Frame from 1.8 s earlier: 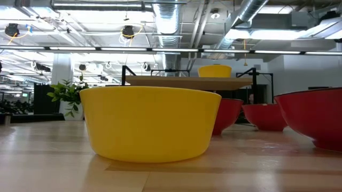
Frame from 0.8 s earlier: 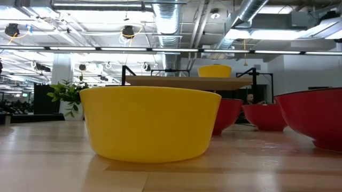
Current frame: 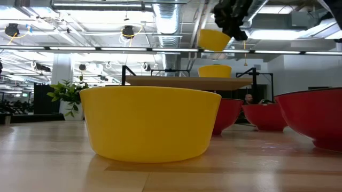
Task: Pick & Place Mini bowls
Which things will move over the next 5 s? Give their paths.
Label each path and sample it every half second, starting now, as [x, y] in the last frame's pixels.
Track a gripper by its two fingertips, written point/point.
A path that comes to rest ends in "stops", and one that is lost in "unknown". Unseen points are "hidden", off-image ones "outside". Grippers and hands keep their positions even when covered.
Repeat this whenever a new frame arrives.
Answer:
yellow plastic bowl: [214, 40] [216, 51] [217, 63] [217, 63] [216, 62] [216, 69] stops
robot's right gripper: [222, 42]/[222, 42] [221, 51]/[221, 51] [226, 60]/[226, 60] [225, 60]/[225, 60] [224, 59]/[224, 59] [220, 58]/[221, 59] [222, 59]/[224, 61] [219, 48]/[220, 50] [220, 62]/[220, 62] [214, 37]/[214, 38] [232, 1]/[232, 1]

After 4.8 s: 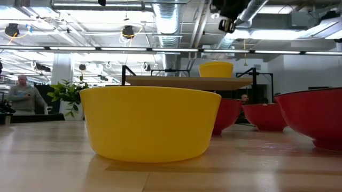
yellow plastic bowl: [150, 123] [150, 123] [150, 123] [150, 123] [150, 123] [150, 123] [150, 123] [150, 123] [147, 123] [142, 123] [134, 84]
robot's left gripper: outside outside outside outside [133, 40]/[133, 9] [119, 70]/[124, 37] [107, 104]/[116, 76] [106, 106]/[117, 79] [106, 117]/[119, 92] [108, 115]/[116, 99] [115, 104]/[115, 103]
robot's right gripper: [223, 14]/[223, 14] outside outside outside outside outside outside stops

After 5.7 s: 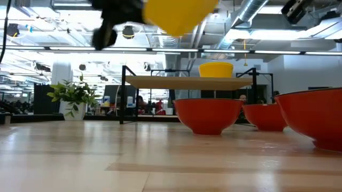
yellow plastic bowl: [180, 9] [186, 5] [182, 9] [180, 14] [179, 17] [179, 18] [180, 20] [185, 22] [192, 33] [210, 46] [216, 58]
robot's left gripper: [158, 24]/[158, 24] [167, 10]/[167, 9] [167, 12]/[167, 12] [166, 14]/[166, 14] [165, 18]/[165, 17] [165, 17]/[165, 17] [166, 17]/[166, 17] [171, 11]/[173, 10] outside [158, 0]/outside [158, 9]/[162, 0]
robot's right gripper: outside outside outside outside outside [192, 5]/[196, 6] [195, 9]/[196, 10] [200, 16]/[200, 16] [207, 27]/[207, 27] [223, 43]/[223, 43] [224, 54]/[224, 54]

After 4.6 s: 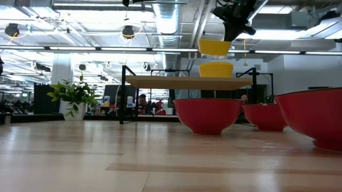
yellow plastic bowl: [214, 49] [216, 60] [215, 68] stops
robot's left gripper: outside [157, 13]/[161, 5] [153, 14]/[158, 5] [152, 13]/[157, 4] [153, 13]/[157, 4] [153, 13]/[157, 4] [154, 10]/[157, 0] [154, 10]/outside [154, 10]/outside [154, 6]/outside [154, 6]/outside
robot's right gripper: [224, 44]/[224, 44] [224, 56]/[224, 56] [222, 64]/[222, 64] [224, 63]/[225, 64] [226, 61]/[229, 63] [222, 55]/[223, 56] [218, 61]/[218, 61] [217, 61]/[217, 61] [219, 63]/[219, 63] [222, 65]/[222, 65] [230, 42]/[230, 42]

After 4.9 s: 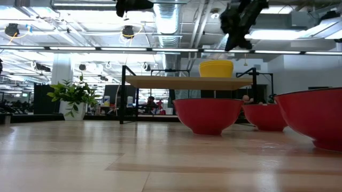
red bowl with patterned interior: [269, 117] [269, 117] [269, 117] [269, 117] [269, 117] [269, 117] [269, 117] [268, 116] [269, 117] [270, 117] [266, 107]
robot's left gripper: [154, 6]/outside [156, 2]/outside [154, 14]/[155, 1] [153, 18]/[154, 5] stops
robot's right gripper: [225, 50]/[225, 50] [259, 20]/[259, 20] [298, 45]/[299, 46] [294, 70]/[301, 72] [301, 95]/[308, 97] [297, 103]/[304, 105] [288, 110]/[296, 113] [288, 109]/[291, 110] [290, 109]/[290, 110] [290, 109]/[290, 109] [284, 100]/[284, 100]

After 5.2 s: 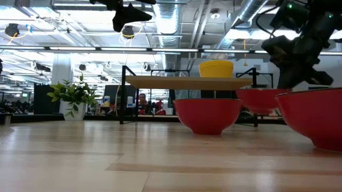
red bowl with patterned interior: [263, 101] [244, 60] [220, 33] [190, 26] [181, 20] [174, 16] [167, 13] [166, 11] stops
robot's left gripper: [153, 18]/[155, 3] [153, 23]/[156, 8] [153, 22]/[156, 5] [153, 23]/[156, 5] [143, 17]/[148, 5] [140, 18]/[147, 10] [140, 19]/[148, 14] [142, 18]/[149, 11] [147, 19]/[152, 14] [151, 17]/[152, 17] [151, 19]/[152, 18]
robot's right gripper: [278, 92]/[278, 92] [263, 53]/[263, 53] [228, 28]/[228, 28] [207, 18]/[207, 18] [197, 11]/[197, 11] [183, 4]/[183, 4] [183, 3]/[183, 3] [183, 4]/[183, 4] [182, 2]/[182, 2] [181, 1]/[181, 1] [178, 0]/[178, 0]

